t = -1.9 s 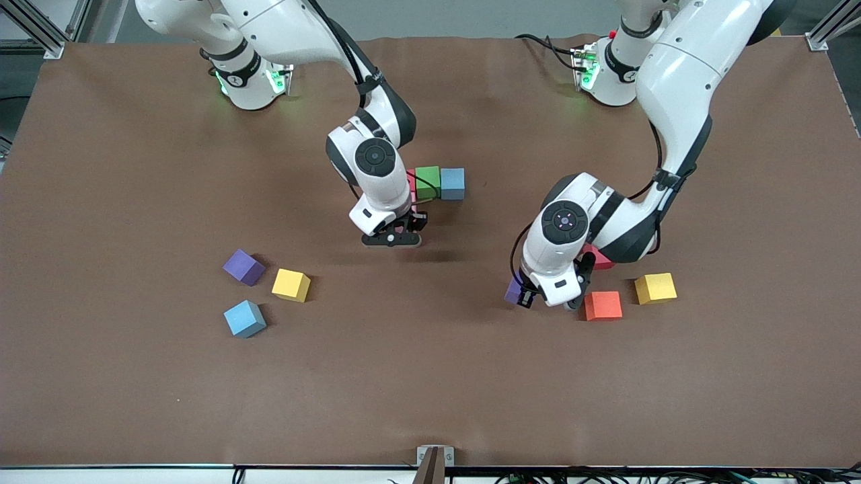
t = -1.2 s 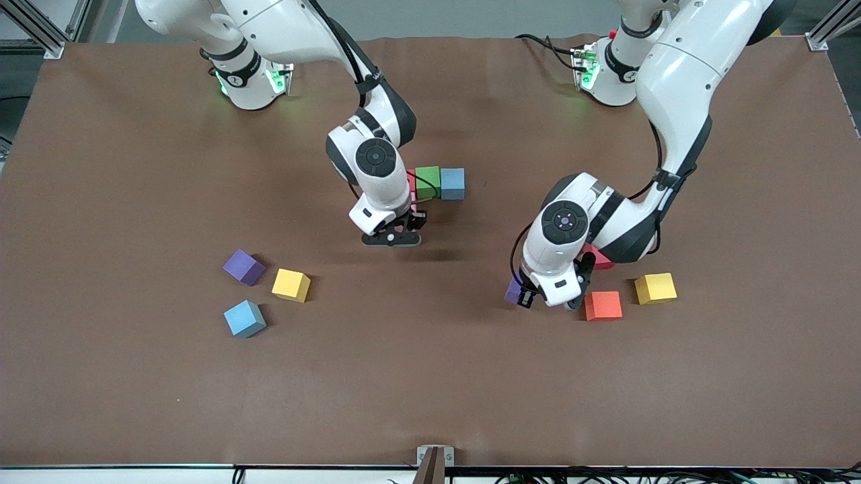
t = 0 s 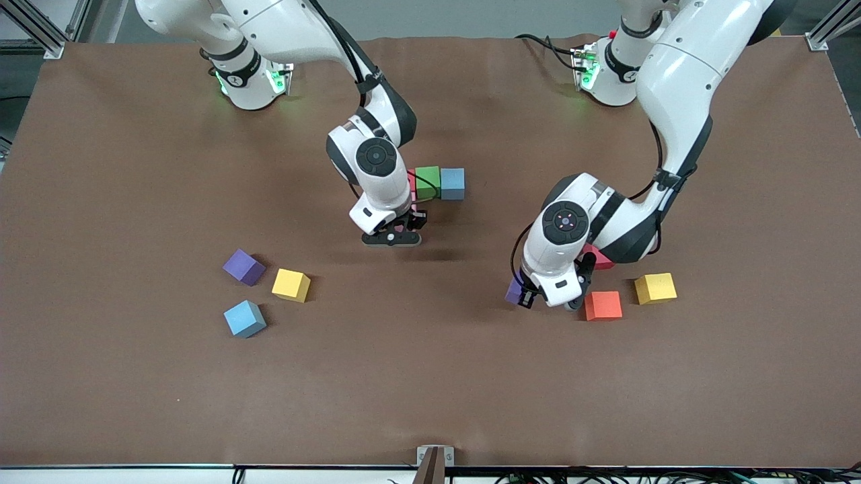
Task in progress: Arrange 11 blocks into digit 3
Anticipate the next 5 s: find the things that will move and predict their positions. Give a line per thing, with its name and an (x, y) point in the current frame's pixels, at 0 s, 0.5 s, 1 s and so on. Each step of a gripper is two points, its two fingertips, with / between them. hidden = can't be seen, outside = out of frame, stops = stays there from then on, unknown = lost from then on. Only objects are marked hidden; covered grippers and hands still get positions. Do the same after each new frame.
purple block: (519, 290) (519, 290) (519, 290) (519, 290) (502, 277) (465, 255) (441, 246) (431, 240) stops
yellow block: (291, 285) (291, 285) (291, 285) (291, 285) (291, 285) (291, 285) (291, 286) (291, 287) (308, 286) (334, 282) (355, 278)
robot's left gripper: (525, 300)/(532, 281) (525, 300)/(532, 281) (525, 300)/(532, 281) (525, 300)/(532, 281) (507, 285)/(509, 265) (472, 261)/(468, 242) (445, 251)/(441, 233) (435, 245)/(432, 227) (434, 243)/(431, 225) (435, 243)/(432, 221) (443, 241)/(439, 209)
robot's right gripper: (395, 231)/(410, 231) (395, 231)/(411, 231) (390, 230)/(417, 230) (381, 233)/(417, 233) (309, 264)/(345, 272) (261, 278)/(295, 289) (271, 281)/(304, 291) (279, 285)/(300, 289) (298, 285)/(319, 288) (321, 280)/(343, 281) (341, 275)/(364, 276)

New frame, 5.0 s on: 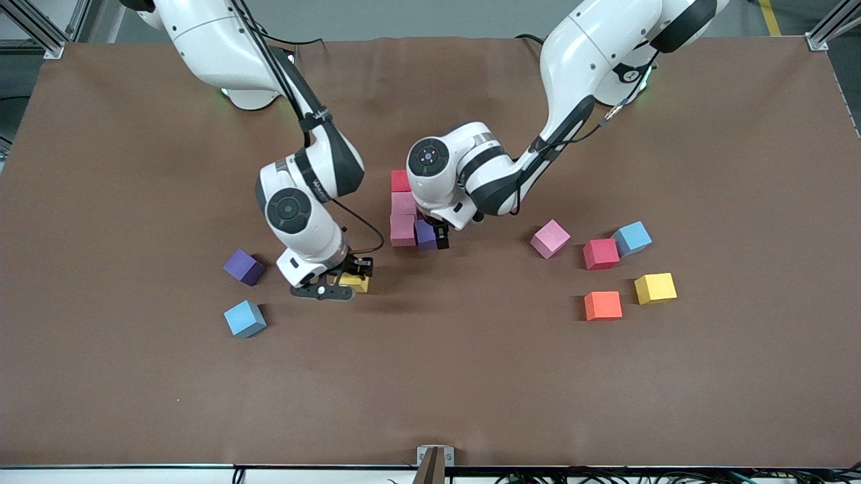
yellow block: (354, 278) (395, 267) (423, 259) (429, 256) (430, 253) (429, 252) (424, 254) (416, 257) (408, 261) stops
pink block: (550, 239) (550, 239) hidden hidden (550, 239) (550, 240) (539, 241) (517, 239) (496, 237) (472, 234) (461, 231)
robot's left gripper: (443, 242)/(439, 209) (479, 248)/(475, 213) (524, 257)/(529, 222) (538, 255)/(555, 225) (543, 254)/(562, 226) (543, 253)/(562, 226) (544, 250)/(556, 233) (532, 253)/(538, 234) (499, 243)/(496, 224) (477, 241)/(473, 223) (466, 237)/(462, 219)
robot's right gripper: (340, 275)/(363, 277) (385, 274)/(408, 271) (417, 261)/(439, 258) (421, 260)/(443, 257) (418, 253)/(440, 250) (419, 252)/(440, 249) (413, 257)/(435, 254) (404, 265)/(426, 263) (397, 262)/(419, 261) (392, 260)/(413, 259) (391, 259)/(412, 258)

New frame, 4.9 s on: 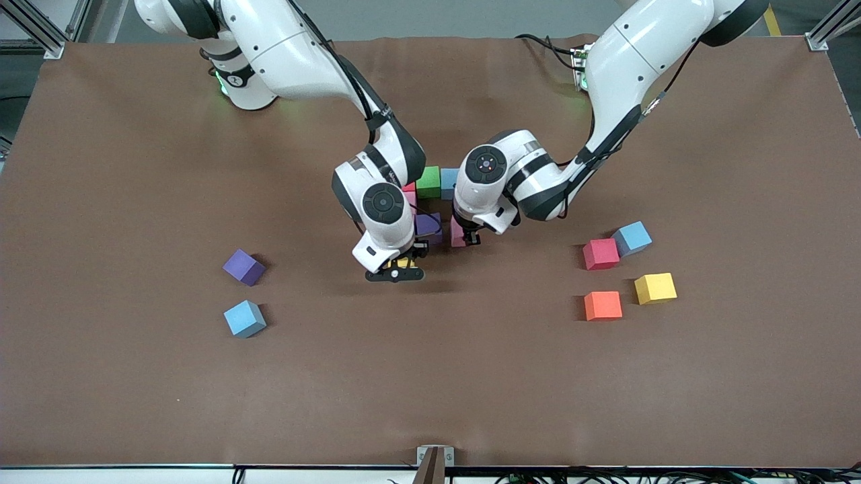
robot's left gripper: (467, 238)/(463, 220) (457, 234)/(454, 215) (456, 234)/(453, 215) (454, 235)/(451, 215) (458, 243)/(452, 210) (477, 247)/(470, 212) (540, 273)/(539, 235) (585, 291)/(601, 257) (605, 302)/(637, 281) (595, 304)/(632, 298) (591, 306)/(628, 305)
robot's right gripper: (391, 259)/(412, 258) (391, 258)/(412, 258) (393, 257)/(413, 257) (393, 257)/(413, 257) (393, 257)/(413, 257) (384, 256)/(419, 256) (341, 258)/(380, 259) (241, 294)/(279, 305) (197, 308)/(229, 326) (204, 311)/(224, 339) (217, 309)/(236, 338)

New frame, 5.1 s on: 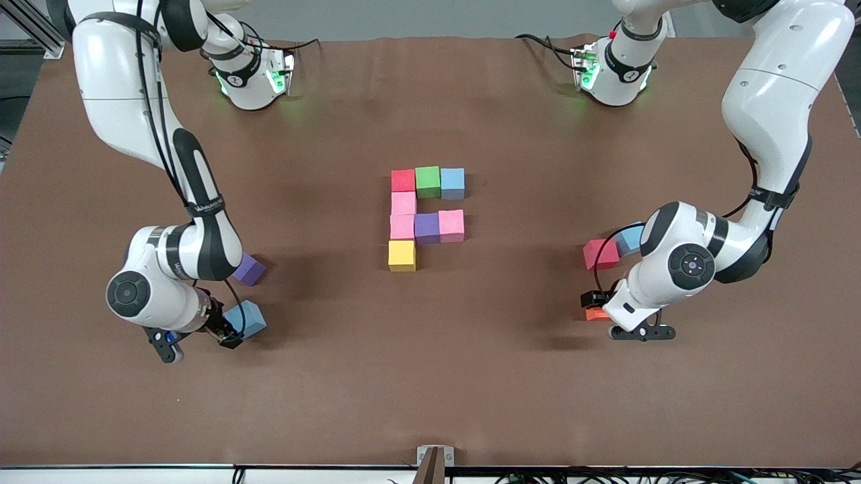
light blue block: (245, 319) (245, 319) (272, 316) (309, 312) (345, 308) (370, 301) (394, 293) (401, 288) hidden hidden hidden
orange block: (603, 305) (603, 305) (587, 300) (567, 293) (547, 286) (540, 283) (533, 279) (531, 278) (522, 268) (507, 252) (494, 243)
robot's left gripper: (590, 306)/(627, 305) (588, 308)/(621, 308) (599, 307)/(622, 303) (582, 307)/(595, 289) (550, 298)/(552, 275) (535, 289)/(534, 266) (536, 289)/(534, 266) (535, 290)/(533, 267) (530, 283)/(527, 260) (506, 255)/(503, 234) (498, 252)/(495, 231)
robot's right gripper: (219, 309)/(238, 337) (229, 314)/(241, 332) (254, 314)/(268, 328) (291, 317)/(310, 324) (331, 315)/(353, 314) (371, 306)/(393, 303) (387, 297)/(408, 293) (392, 294)/(412, 291) stops

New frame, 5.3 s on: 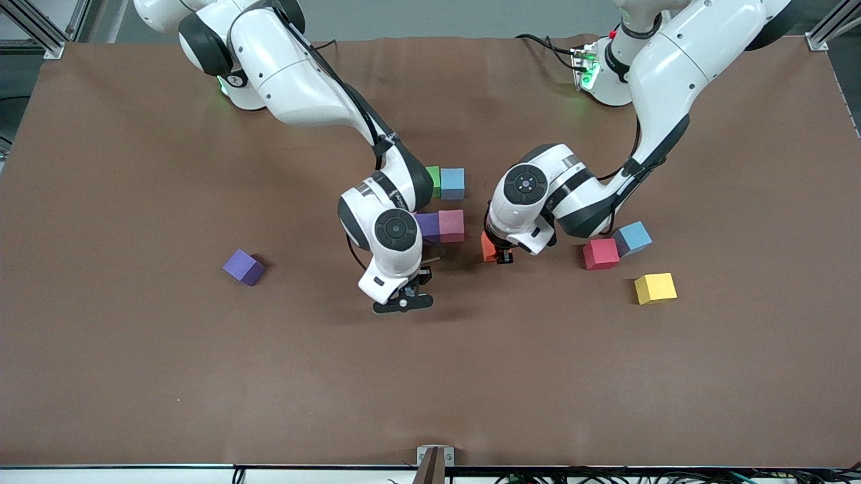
orange block: (495, 247) (495, 250) (493, 257) (491, 263) (486, 274) (459, 277) (439, 279) (432, 281) stops
robot's left gripper: (499, 256)/(495, 234) (498, 258)/(495, 237) (498, 258)/(495, 237) (498, 259)/(495, 238) (492, 283)/(487, 262) (461, 287)/(458, 266) (441, 287)/(439, 266) (434, 291)/(433, 270) (430, 293)/(429, 270) (433, 303)/(429, 269) (466, 292)/(462, 256)
robot's right gripper: (391, 289)/(411, 287) (392, 289)/(413, 287) (392, 289)/(413, 287) (386, 290)/(418, 286) (370, 300)/(408, 295) (269, 315)/(311, 316) (166, 309)/(209, 315) (148, 308)/(192, 314) (113, 296)/(160, 301) (107, 292)/(154, 297) (83, 269)/(132, 274)

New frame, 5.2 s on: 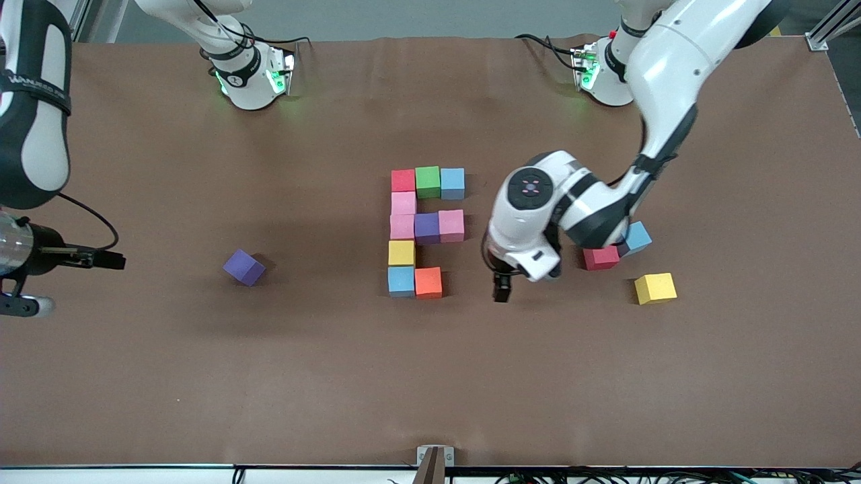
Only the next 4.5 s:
yellow block: (655, 288) (655, 288) (655, 288) (655, 289) (654, 294) (653, 298) (591, 297) (529, 296) (479, 292) (459, 286)
robot's left gripper: (500, 295)/(500, 259) (579, 290)/(593, 257) (635, 278)/(667, 259) (643, 281)/(680, 278) (642, 282)/(679, 281) (645, 298)/(669, 297) (598, 315)/(614, 300) (534, 309)/(537, 287) (479, 301)/(475, 279) (461, 292)/(457, 271)
robot's right gripper: (71, 258)/(121, 264) (57, 250)/(107, 256) (63, 254)/(112, 260) (64, 252)/(113, 258) (53, 217)/(102, 221) (34, 176)/(86, 179) (35, 171)/(90, 174) (33, 155)/(88, 158) (28, 147)/(84, 149) (32, 148)/(87, 149)

